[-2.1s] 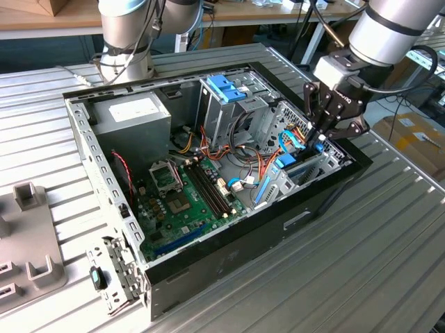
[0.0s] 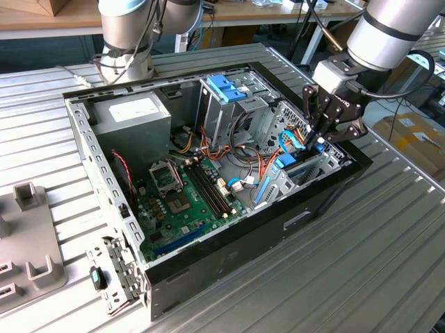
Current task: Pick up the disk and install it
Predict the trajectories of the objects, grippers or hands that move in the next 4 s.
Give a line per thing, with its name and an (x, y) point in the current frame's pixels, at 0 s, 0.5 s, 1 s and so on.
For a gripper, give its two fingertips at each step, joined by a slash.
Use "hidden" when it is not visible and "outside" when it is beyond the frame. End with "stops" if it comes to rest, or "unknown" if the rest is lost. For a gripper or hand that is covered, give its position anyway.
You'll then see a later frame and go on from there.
gripper: (311, 142)/(314, 144) (311, 143)/(313, 145) (310, 144)/(313, 146) (310, 144)/(313, 146) (310, 144)/(313, 146) (310, 144)/(313, 146) (309, 143)/(314, 148) (311, 138)/(317, 144) (315, 133)/(320, 138)

